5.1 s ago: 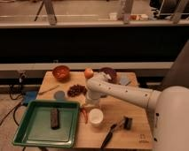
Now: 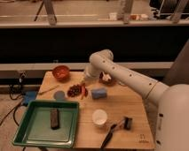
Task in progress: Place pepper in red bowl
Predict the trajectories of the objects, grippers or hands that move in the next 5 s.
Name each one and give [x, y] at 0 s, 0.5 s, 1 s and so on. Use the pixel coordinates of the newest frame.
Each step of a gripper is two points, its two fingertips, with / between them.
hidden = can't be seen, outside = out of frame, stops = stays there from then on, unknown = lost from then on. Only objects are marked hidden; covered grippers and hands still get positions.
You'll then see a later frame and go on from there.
red chili pepper: [83, 91] [81, 90] [79, 88] [77, 86] [74, 85] [72, 83] [70, 82] [68, 80] [65, 78] [63, 77] [60, 74]
robot's right gripper: [84, 86]/[82, 86] [80, 80]/[79, 80] [76, 77]/[75, 77] [71, 75]/[70, 75] [68, 74]/[67, 74] [66, 73]/[65, 73] [66, 72]/[65, 72] [65, 72]/[64, 71] [66, 71]/[62, 71] [64, 70]/[63, 70] [63, 69]/[62, 69]

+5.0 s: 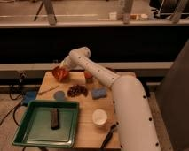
red chili pepper: [60, 74] [60, 73] [60, 73] [60, 73] [59, 72] [59, 72] [59, 72] [59, 71] stops
robot's right gripper: [63, 69]/[62, 69] [63, 66]/[62, 66] [64, 64]/[63, 64] [64, 62]/[63, 62] [63, 62]/[63, 62] [63, 63]/[60, 62] [63, 63]/[59, 62] [62, 63]/[59, 62] [62, 64]/[57, 62] stops

